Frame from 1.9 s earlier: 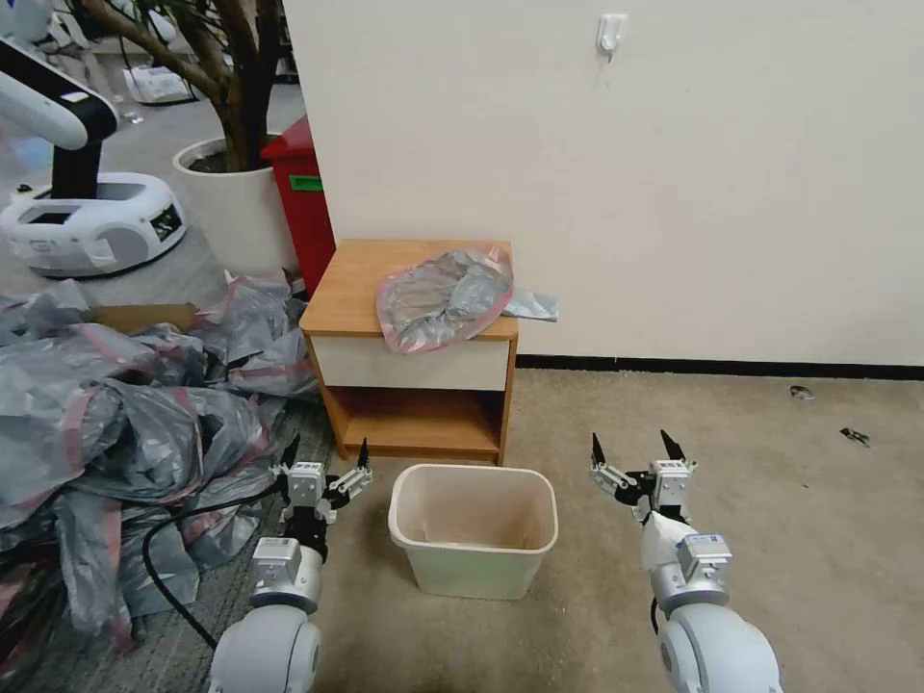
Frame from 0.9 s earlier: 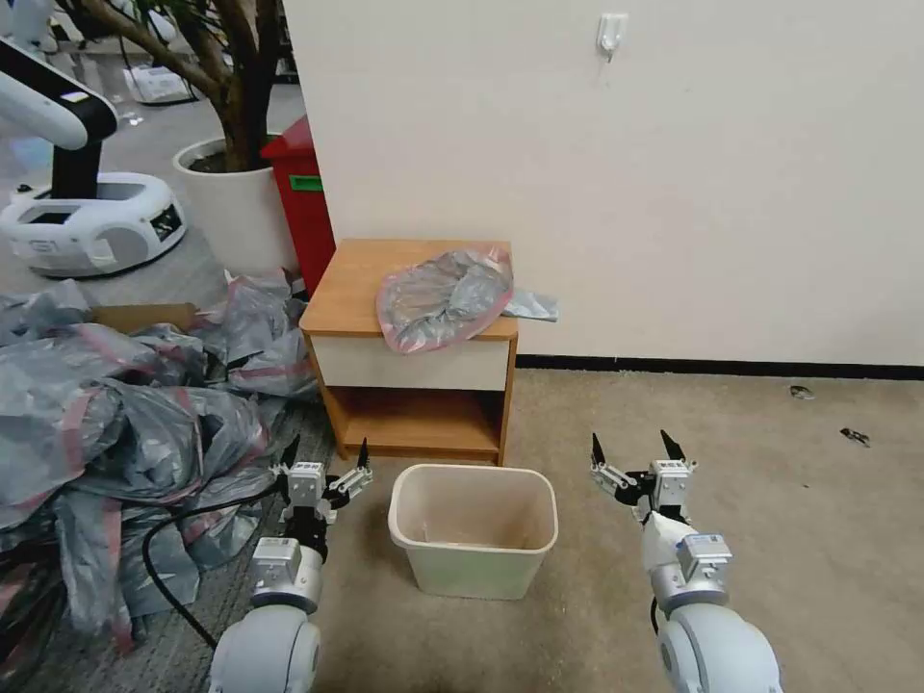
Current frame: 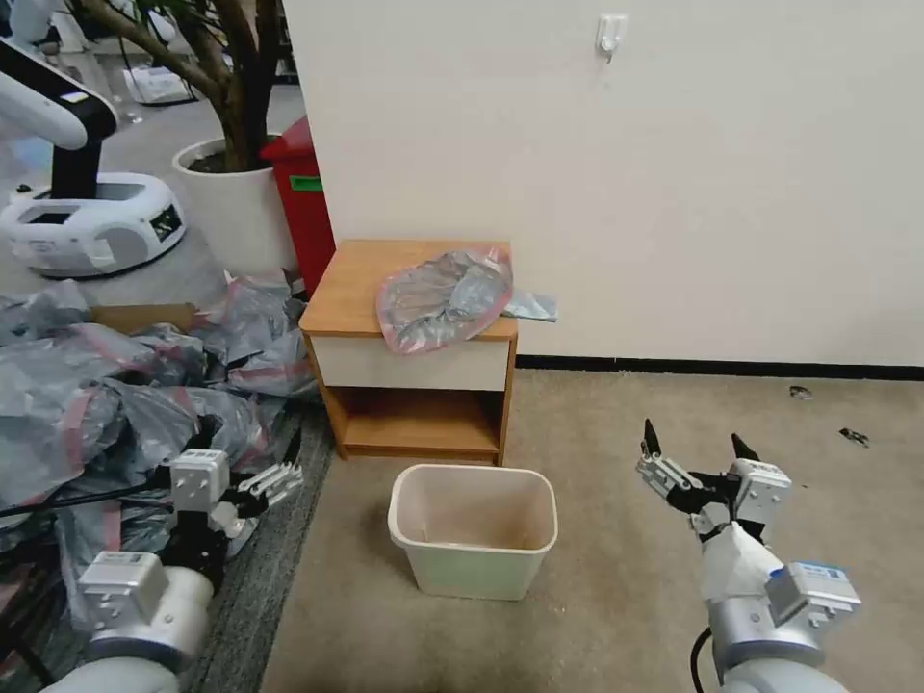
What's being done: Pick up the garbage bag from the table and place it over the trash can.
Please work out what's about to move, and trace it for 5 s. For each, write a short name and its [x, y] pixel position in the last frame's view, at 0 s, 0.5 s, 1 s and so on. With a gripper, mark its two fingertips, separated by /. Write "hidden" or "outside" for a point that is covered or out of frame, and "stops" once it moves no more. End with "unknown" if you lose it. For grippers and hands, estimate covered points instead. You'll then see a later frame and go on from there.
gray garbage bag with red trim: [452, 299] [452, 299] [452, 299] [452, 299] [448, 299] [427, 383] [415, 469] [428, 500] [439, 497] stops
robot's left gripper: [213, 431]/[298, 434] [215, 444]/[297, 451] [185, 450]/[271, 455] [171, 465]/[258, 465] [177, 464]/[263, 465] [181, 463]/[266, 465] [195, 459]/[278, 464] [204, 462]/[286, 466] [218, 463]/[298, 468] [259, 463]/[333, 473] [324, 461]/[384, 474]
robot's right gripper: [732, 439]/[648, 424] [646, 398]/[604, 367] [557, 347]/[553, 304] [543, 322]/[539, 292] [539, 306]/[538, 299] [532, 346]/[532, 346] [508, 445]/[508, 445] [530, 493]/[519, 484] [587, 515]/[549, 489] [622, 511]/[573, 480] [640, 503]/[587, 473]

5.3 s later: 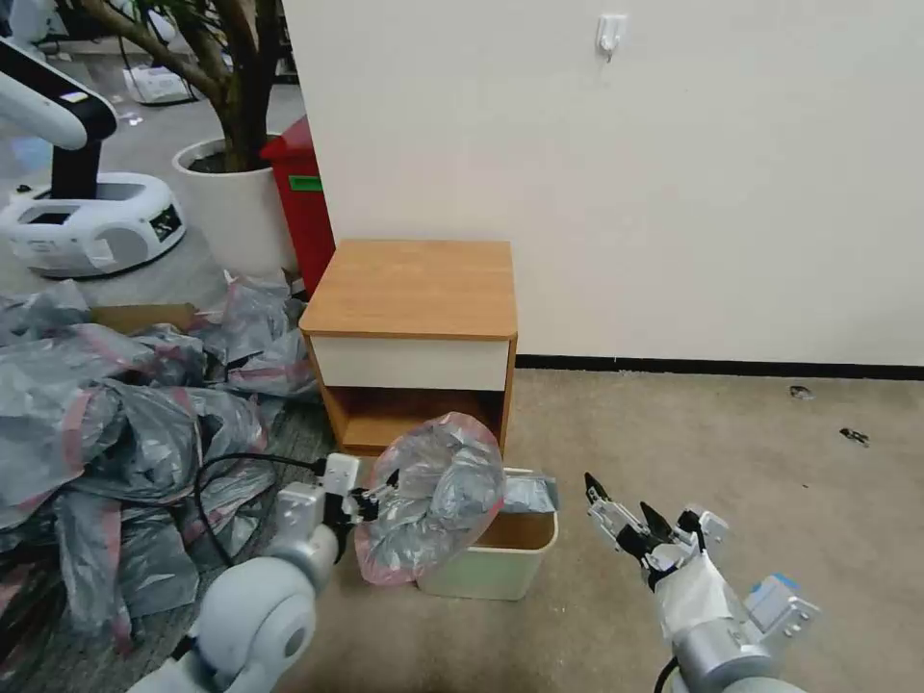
gray garbage bag with red trim: [439, 497] [441, 500] [444, 502] [446, 505] [442, 483] [440, 470] [440, 468] [457, 463] [477, 458] stops
beige plastic trash can: [474, 530] [474, 532] [474, 534] [474, 536] [474, 506] [474, 490] [474, 487] [480, 498] [485, 500] [479, 480] [472, 468]
robot's left gripper: [352, 464]/[398, 473] [382, 483]/[411, 489] [383, 496]/[406, 500] [400, 498]/[404, 498] [398, 462]/[402, 463] [398, 442]/[401, 442] [397, 441]/[401, 442] [396, 452]/[400, 452] [405, 453]/[408, 454] [397, 455]/[400, 455] [394, 450]/[397, 450]
robot's right gripper: [643, 506]/[590, 477] [650, 507]/[597, 477] [651, 509]/[599, 478] [654, 507]/[600, 476] [575, 467]/[520, 453] [521, 469]/[490, 457] [514, 457]/[510, 455] [525, 433]/[524, 433] [583, 446]/[582, 446] [589, 471]/[589, 471] [588, 480]/[587, 480]

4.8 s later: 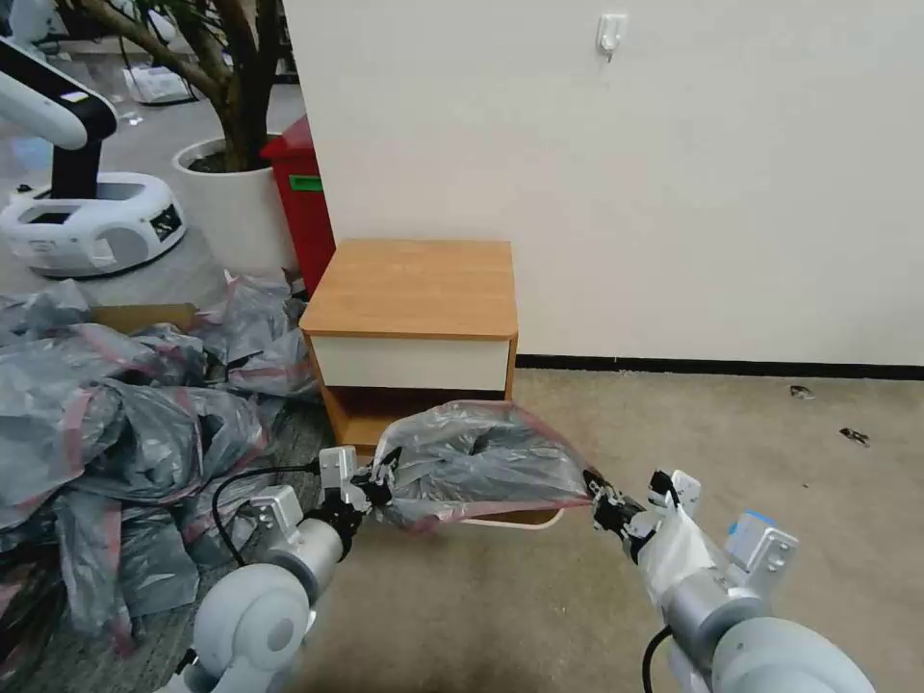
gray garbage bag with red trim: [479, 463] [475, 463] [465, 457] [462, 445] [464, 441] [466, 438] [470, 437] [479, 441] [495, 449] [491, 457] [487, 438]
beige plastic trash can: [474, 468] [469, 469] [462, 461] [461, 457] [464, 454] [467, 450] [469, 451] [471, 457] [481, 468] [484, 471] [489, 456]
robot's left gripper: [395, 450]/[398, 450] [393, 447]/[396, 446] [386, 439]/[389, 439] [376, 434]/[379, 433] [381, 430]/[384, 430] [393, 427]/[396, 427] [393, 426]/[396, 426] [392, 429]/[395, 428] [404, 442]/[407, 441] [406, 436]/[408, 435] [410, 425]/[412, 423]
robot's right gripper: [588, 475]/[588, 475] [590, 486]/[590, 486] [580, 500]/[580, 499] [579, 461]/[545, 458] [555, 376]/[493, 406] [550, 392]/[499, 426] [548, 389]/[526, 407] [535, 378]/[535, 378] [575, 380]/[574, 380] [577, 414]/[577, 414] [572, 410]/[572, 409]

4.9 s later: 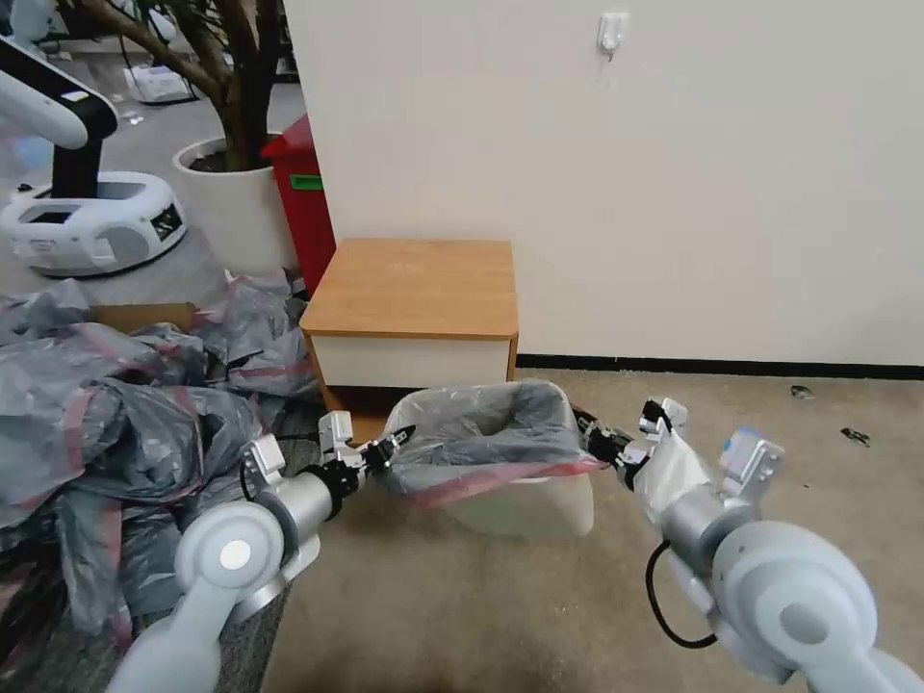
gray garbage bag with red trim: [488, 440] [484, 428] [482, 425] [485, 432] [483, 429] [469, 433] [457, 443] [456, 448] [471, 451] [485, 455] [491, 450]
beige plastic trash can: [489, 459] [487, 446] [485, 442] [485, 446] [484, 440] [469, 438] [457, 443] [456, 448] [469, 451] [482, 455] [488, 450]
robot's left gripper: [410, 429]/[412, 428] [407, 415]/[409, 413] [408, 410]/[410, 408] [409, 408]/[412, 406] [407, 412]/[410, 411] [392, 416]/[395, 415] [378, 405]/[382, 405] [383, 399]/[386, 399] [395, 397]/[399, 398] [412, 398]/[416, 398] [422, 387]/[426, 388]
robot's right gripper: [575, 412]/[575, 412] [577, 421]/[577, 421] [580, 410]/[576, 410] [576, 421]/[576, 421] [591, 412]/[582, 415] [626, 395]/[582, 395] [534, 363]/[483, 392] [446, 423]/[432, 434] [446, 424]/[446, 425] [453, 427]/[452, 427] [461, 425]/[461, 425]

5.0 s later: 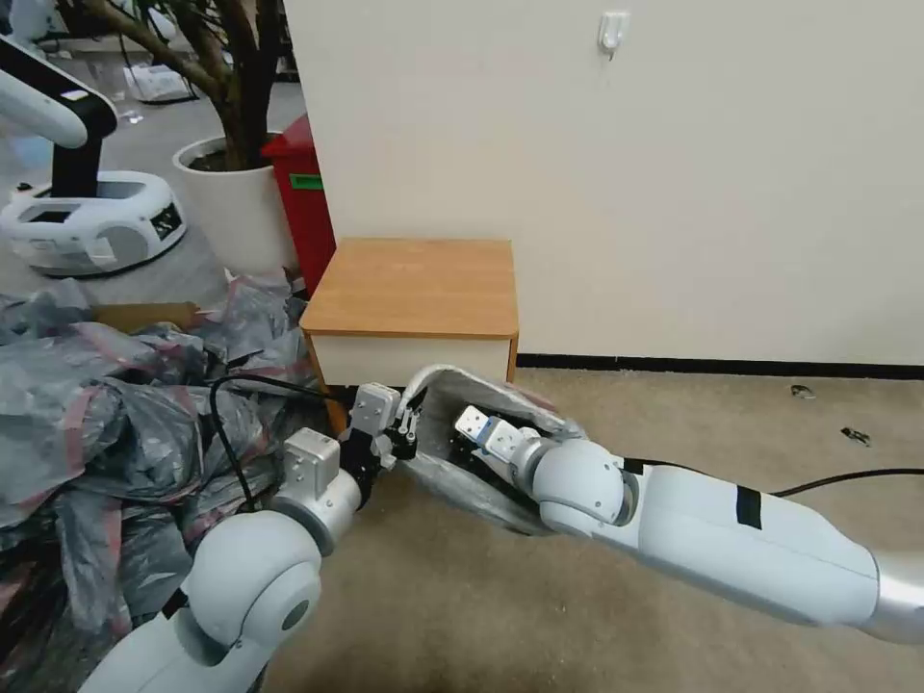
gray garbage bag with red trim: [491, 450] [500, 452] [500, 458] [483, 462] [483, 478] [497, 536] [508, 576] [505, 583] stops
beige plastic trash can: [488, 450] [497, 452] [497, 458] [481, 462] [483, 479] [497, 542] [506, 581] stops
robot's left gripper: [422, 387]/[426, 388] [429, 386]/[432, 387] [425, 392]/[428, 393] [415, 403]/[418, 404] [408, 438]/[411, 437] [408, 501]/[411, 500] [431, 547]/[439, 546] [393, 537]/[438, 536] [320, 450]/[387, 459] [262, 445]/[336, 456] [263, 445]/[338, 456]
robot's right gripper: [461, 425]/[461, 425] [466, 429]/[466, 430] [463, 435]/[463, 435] [460, 439]/[460, 439] [499, 421]/[499, 421] [662, 424]/[637, 425] [734, 455]/[660, 447] [739, 455]/[657, 444] [704, 460]/[627, 454] [701, 468]/[626, 463] [702, 468]/[626, 462]

